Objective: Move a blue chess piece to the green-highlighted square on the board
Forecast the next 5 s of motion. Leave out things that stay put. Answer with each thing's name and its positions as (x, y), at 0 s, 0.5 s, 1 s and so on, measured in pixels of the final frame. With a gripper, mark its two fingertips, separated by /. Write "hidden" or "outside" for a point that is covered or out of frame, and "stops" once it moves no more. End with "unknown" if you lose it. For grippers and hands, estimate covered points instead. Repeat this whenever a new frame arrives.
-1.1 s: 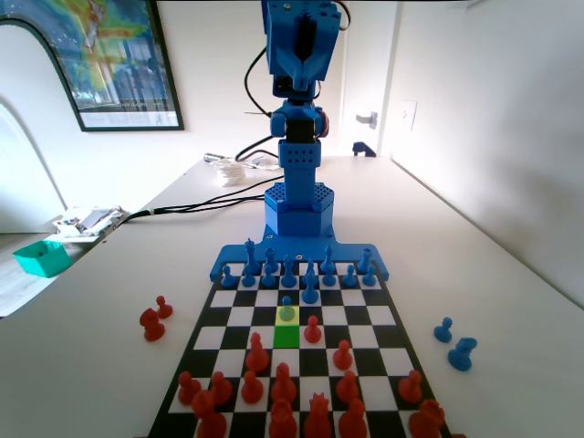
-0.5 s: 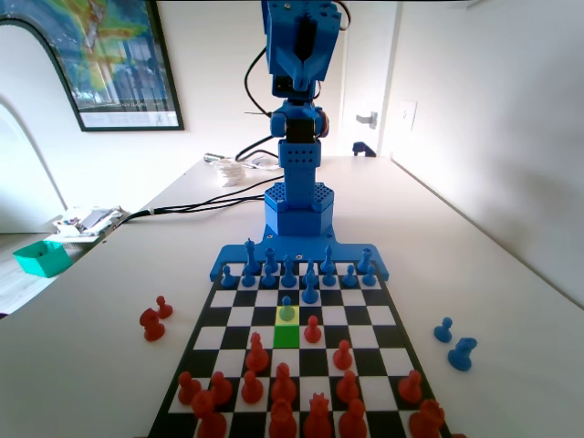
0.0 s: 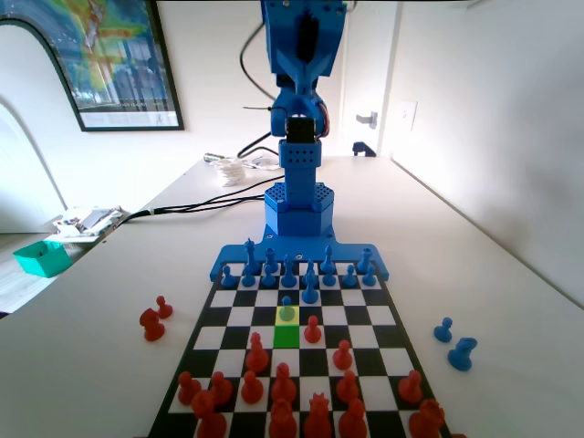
blue pawn: (287, 309) (287, 309) (287, 309) (287, 309) (287, 309) (287, 309) (287, 309) (287, 310) (287, 310) (285, 321) (285, 329)
gripper: (296, 123)/(296, 123) (282, 202)/(282, 202) (277, 273)/(277, 273) (283, 310)/(290, 311) (287, 315)/(303, 317) (283, 321)/(298, 323) (283, 326)/(297, 328) (280, 327)/(283, 327) (279, 327)/(282, 327) (277, 339)/(280, 340) (277, 342)/(282, 343)

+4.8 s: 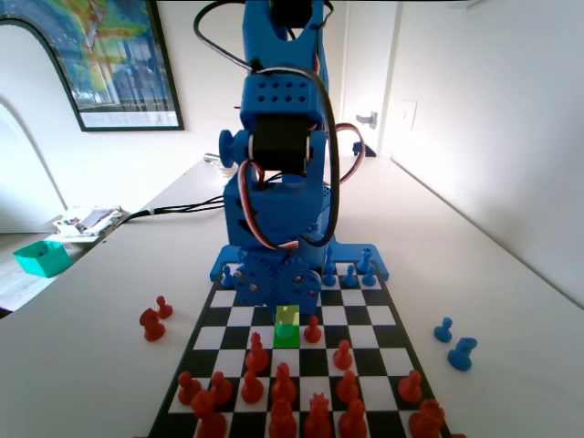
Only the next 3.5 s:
gripper: (277, 342)/(280, 343) (276, 347)/(291, 350) (279, 323)/(289, 324) (291, 226)/(291, 226) (296, 133)/(296, 133) (297, 135)/(297, 135) (296, 113)/(296, 113) (293, 110)/(293, 110)

